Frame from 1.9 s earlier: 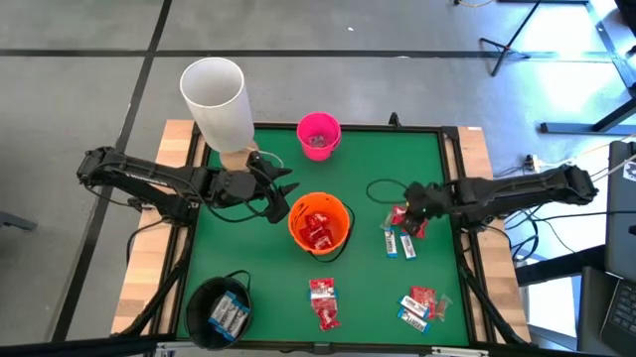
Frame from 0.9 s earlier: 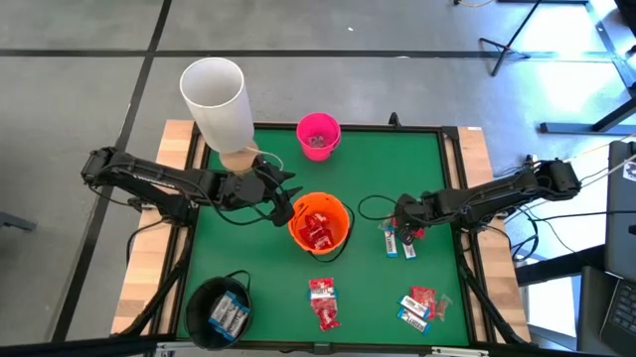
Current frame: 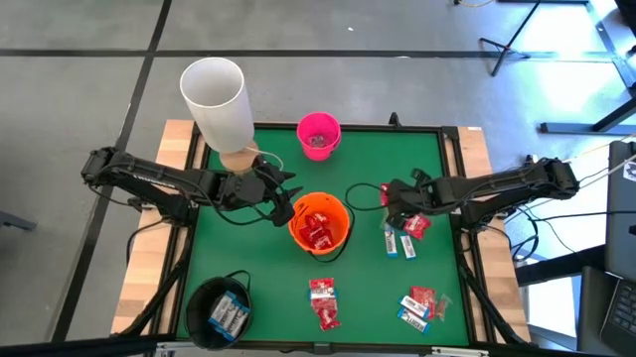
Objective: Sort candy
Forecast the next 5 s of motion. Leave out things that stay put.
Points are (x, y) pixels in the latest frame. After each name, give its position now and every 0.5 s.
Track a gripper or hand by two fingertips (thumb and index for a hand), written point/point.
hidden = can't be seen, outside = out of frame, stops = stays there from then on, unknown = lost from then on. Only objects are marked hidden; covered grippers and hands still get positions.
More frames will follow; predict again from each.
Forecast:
red candy packet: (386, 194) (351, 206) (333, 215) (325, 223) stops
small clear-wrapped candy: hidden hidden hidden hidden hidden (403, 211) (403, 212) (402, 212) (394, 198) (371, 179) (350, 161)
robot's right gripper: (394, 197)/(394, 196) (347, 212)/(347, 212) (333, 221)/(333, 221) (333, 221)/(334, 214) (377, 199)/(380, 191) (408, 200)/(413, 194) (409, 206)/(415, 201) (409, 205)/(412, 202) (398, 188)/(398, 188) (364, 173)/(364, 172) (353, 159)/(353, 158)

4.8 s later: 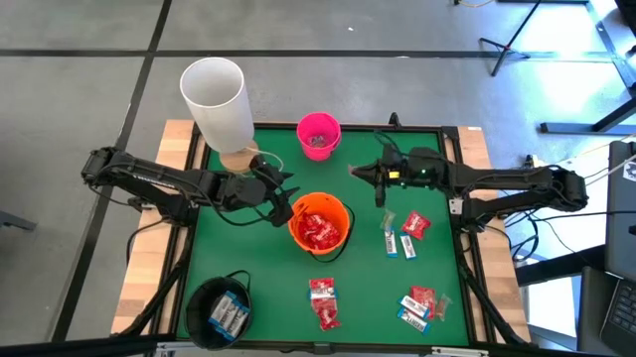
small clear-wrapped candy: (352, 170) (348, 147) (334, 131) (321, 124) (321, 121) (319, 136) stops
robot's left gripper: (293, 176)/(299, 188) (278, 163)/(286, 174) (267, 154)/(275, 165) (271, 166)/(276, 176) (271, 166)/(276, 176) (271, 166)/(276, 175) (273, 171)/(278, 181) (273, 171)/(278, 181) (274, 173)/(278, 183) (276, 177)/(279, 188) (277, 182)/(280, 193)
robot's right gripper: (352, 171)/(352, 171) (351, 145)/(351, 145) (334, 130)/(334, 130) (322, 123)/(322, 123) (322, 121)/(322, 121) (319, 128)/(323, 123) (344, 163)/(347, 155) (382, 205)/(387, 198) (400, 221)/(407, 218) (414, 231)/(422, 229) (416, 233)/(419, 232)

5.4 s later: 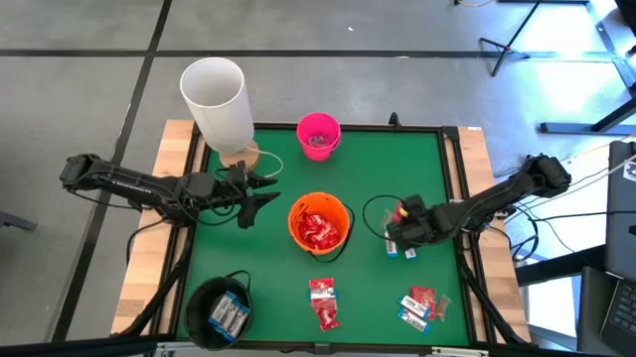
red candy packet: (399, 213) (345, 200) (318, 213) (316, 211) (316, 212) (317, 213) (318, 213) (319, 210) (320, 208) (321, 204) (319, 222)
robot's right gripper: (403, 219)/(404, 219) (347, 209)/(347, 209) (320, 222)/(320, 222) (319, 219)/(319, 218) (316, 219)/(316, 218) (318, 221)/(318, 221) (321, 221)/(321, 221) (321, 221)/(321, 220) (323, 216)/(323, 215) stops

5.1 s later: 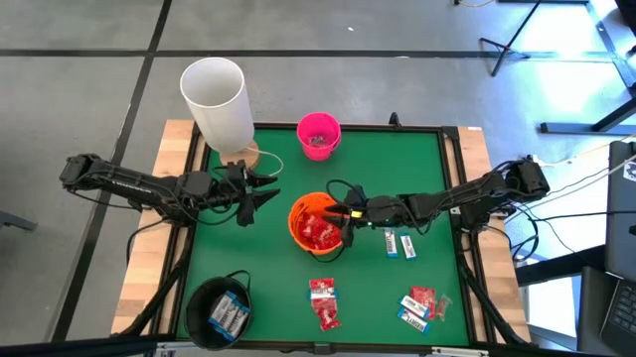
human hand: outside outside outside outside outside (38, 255)/(56, 257) (87, 219)/(99, 228) (73, 104)/(90, 110) (22, 4)/(32, 7) outside outside
robot's right gripper: (322, 218)/(325, 210) (346, 223)/(349, 216) (389, 236)/(394, 230) (406, 241)/(412, 236) (402, 250)/(414, 242) (397, 252)/(410, 244) (395, 258)/(408, 250) (403, 259)/(416, 250) (406, 258)/(420, 249) (405, 250)/(412, 245) (402, 241)/(406, 238)

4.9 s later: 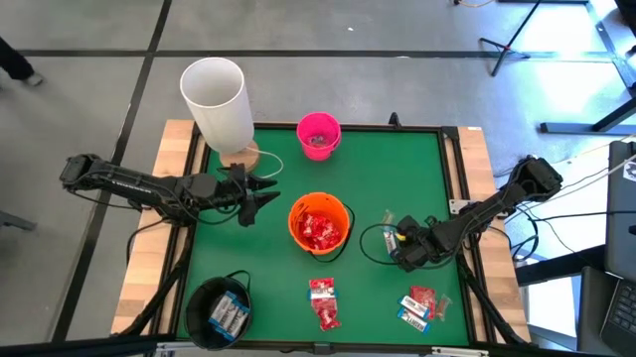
blue and white candy bar: (401, 241) (401, 241) (398, 237) (396, 233) (397, 233) (397, 232) (396, 231) (392, 229) (377, 229) (356, 231) (343, 224)
robot's left gripper: (277, 183)/(280, 193) (277, 183)/(280, 193) (279, 186)/(280, 196) (279, 190)/(280, 200) (279, 190)/(280, 201) (279, 192)/(279, 203) (279, 192)/(279, 203) (279, 192)/(279, 203) (279, 192)/(279, 203) (279, 192)/(279, 202) (292, 201)/(291, 213)
robot's right gripper: (403, 242)/(406, 239) (402, 241)/(406, 237) (391, 231)/(395, 227) (402, 234)/(407, 229) (406, 241)/(418, 230) (403, 243)/(414, 234) (405, 243)/(409, 239) (396, 237)/(400, 233) (379, 235)/(383, 230) (351, 239)/(353, 232) (340, 230)/(342, 221)

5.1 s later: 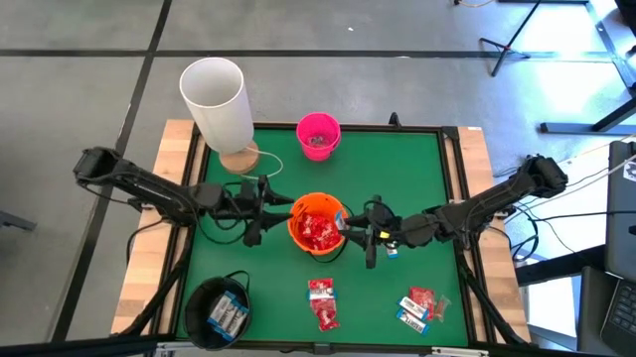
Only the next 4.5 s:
blue and white candy bar: (341, 223) (334, 220) (339, 222) (339, 221) (338, 226) (335, 232) (335, 242) (328, 249) (322, 252) (322, 252)
robot's left gripper: (294, 203)/(292, 216) (318, 216)/(316, 231) (335, 219)/(333, 232) (335, 216)/(334, 228) (335, 222)/(332, 234) (334, 225)/(330, 237) (333, 229)/(329, 241) (331, 237)/(326, 249) (328, 247)/(321, 262) (329, 243)/(325, 255)
robot's right gripper: (338, 231)/(340, 222) (329, 228)/(331, 220) (329, 230)/(331, 222) (329, 232)/(331, 223) (329, 237)/(330, 228) (328, 244)/(328, 236) (329, 252)/(329, 243) (322, 257)/(322, 248) (315, 261)/(316, 252) (316, 260)/(316, 251)

